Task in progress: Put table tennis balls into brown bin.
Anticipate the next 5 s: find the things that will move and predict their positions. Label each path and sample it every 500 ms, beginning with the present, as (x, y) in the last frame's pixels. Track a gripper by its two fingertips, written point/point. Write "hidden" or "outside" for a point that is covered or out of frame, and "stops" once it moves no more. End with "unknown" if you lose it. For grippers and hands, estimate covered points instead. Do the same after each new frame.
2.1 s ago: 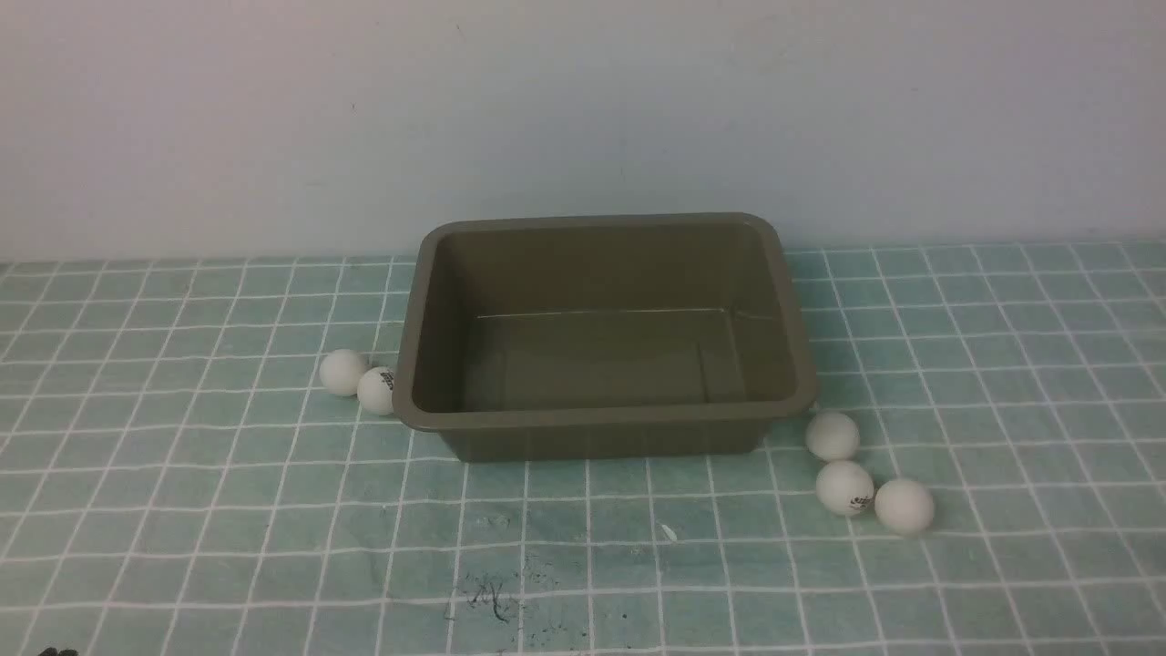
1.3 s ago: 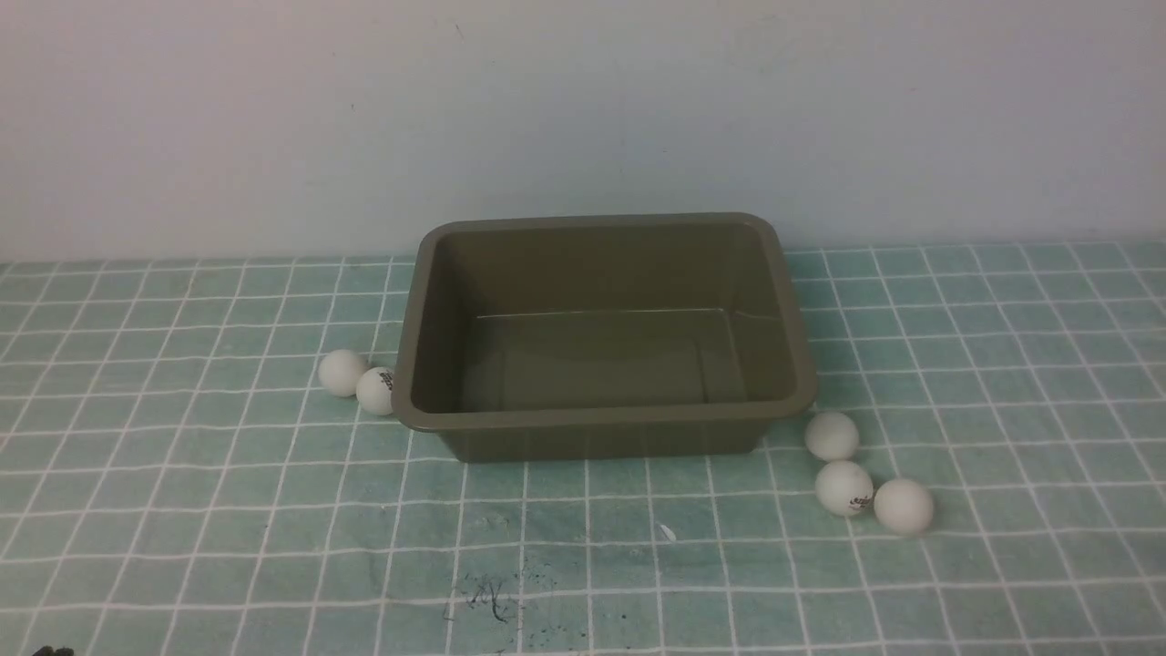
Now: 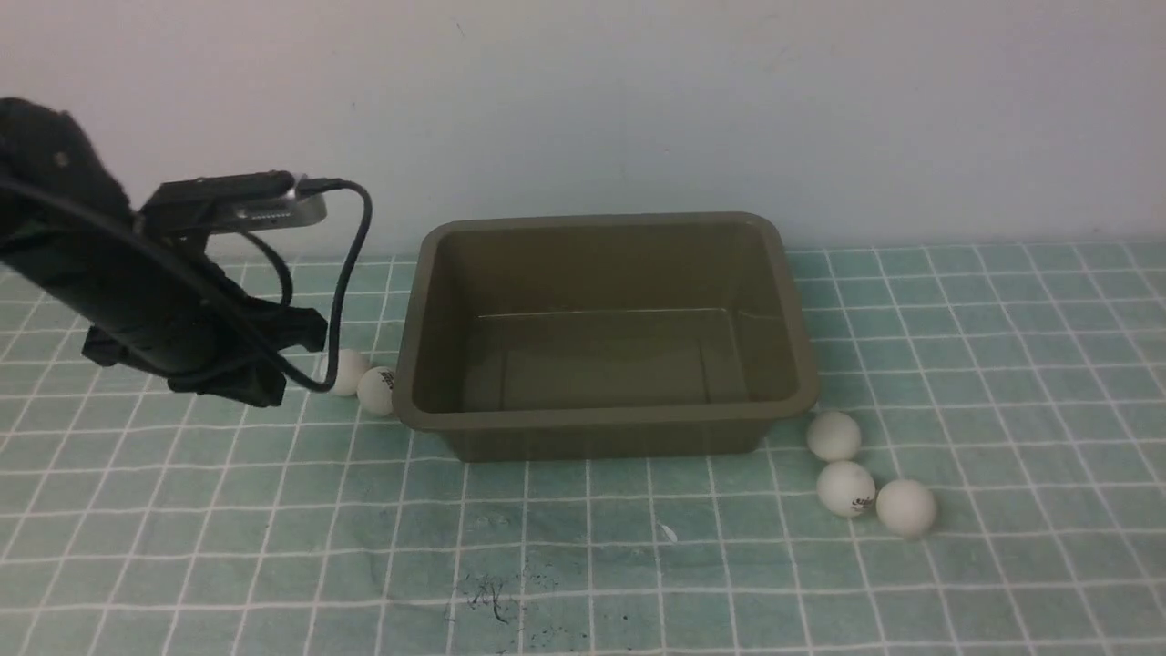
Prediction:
white table tennis ball: (343, 372) (343, 372) (315, 368) (411, 371) (506, 375) (592, 374) (638, 357) (676, 336) (710, 310) stops
white table tennis ball: (379, 390) (379, 390) (379, 390) (379, 390) (379, 390) (379, 390) (379, 390) (413, 354) (476, 286) (603, 405) (698, 419)
white table tennis ball: (833, 436) (833, 436) (833, 436) (833, 436) (833, 436) (832, 435) (830, 433) (829, 432) (829, 432) (885, 323) (716, 302)
white table tennis ball: (904, 507) (904, 507) (904, 507) (906, 507) (908, 508) (885, 488) (766, 387) (697, 369) (675, 351) (657, 362) (667, 395)
robot's left gripper: (277, 393)/(277, 393) (315, 351)/(334, 352) (292, 371)/(337, 375) (263, 236)/(307, 240) (493, 290)/(548, 301) (231, 195)/(232, 195) (323, 359)/(363, 364) (336, 377)/(371, 381) (435, 235)/(473, 240) (348, 176)/(353, 176) (252, 435)/(252, 435)
robot's right gripper: outside outside outside (1095, 465)/(1095, 465) (921, 492)/(974, 479) (891, 520)/(937, 509) (754, 282)/(802, 277) (943, 225)/(1010, 208) (850, 405)/(905, 411) (855, 387)/(897, 397) (716, 201)/(773, 197)

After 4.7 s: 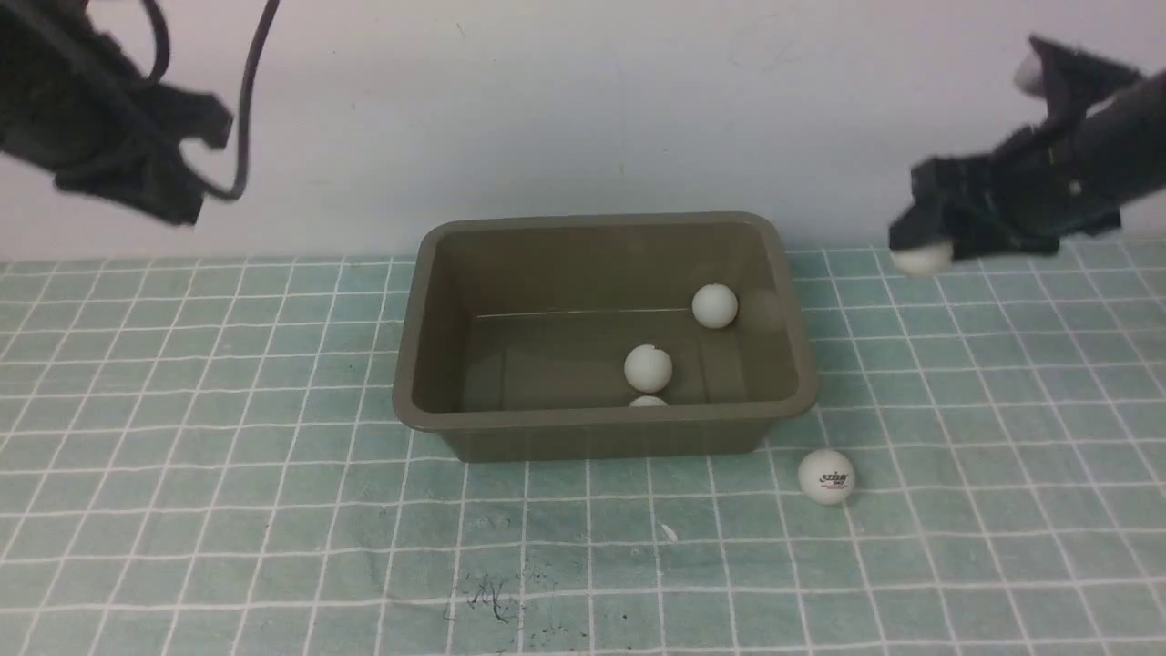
white table tennis ball: (714, 306) (714, 306) (714, 306) (694, 298) (646, 284) (614, 291) (592, 297) (613, 294) (630, 293) (621, 295) (607, 295)
white table tennis ball: (647, 419) (732, 419) (732, 419) (717, 404) (679, 368) (648, 339) (619, 321) (595, 351) (582, 370) stops
white table tennis ball: (922, 250) (579, 337) (520, 322) (475, 310) (455, 310) (453, 336) (454, 360) (462, 367) (464, 358) stops
white table tennis ball: (825, 476) (825, 476) hidden hidden (654, 328) (598, 330) (548, 333) (534, 340) (546, 344) (557, 343) (557, 343)
white table tennis ball: (649, 368) (680, 414) (674, 417) (642, 405) (576, 374) (533, 364) (501, 360) (517, 374) (531, 378) stops
brown plastic bin: (605, 335) (605, 335) (605, 335) (594, 328) (572, 313) stops
robot's left gripper: (192, 220)/(192, 220) (298, 520)/(298, 520) (319, 505)/(319, 505) (320, 504)/(320, 504) (328, 523)/(328, 523) (295, 460)/(295, 460) (224, 407)/(224, 407) outside outside outside outside
robot's right gripper: (885, 235)/(928, 245) (784, 234)/(860, 219) (797, 457)/(858, 444) (781, 344)/(827, 338) (673, 208)/(757, 201) outside outside outside outside stops

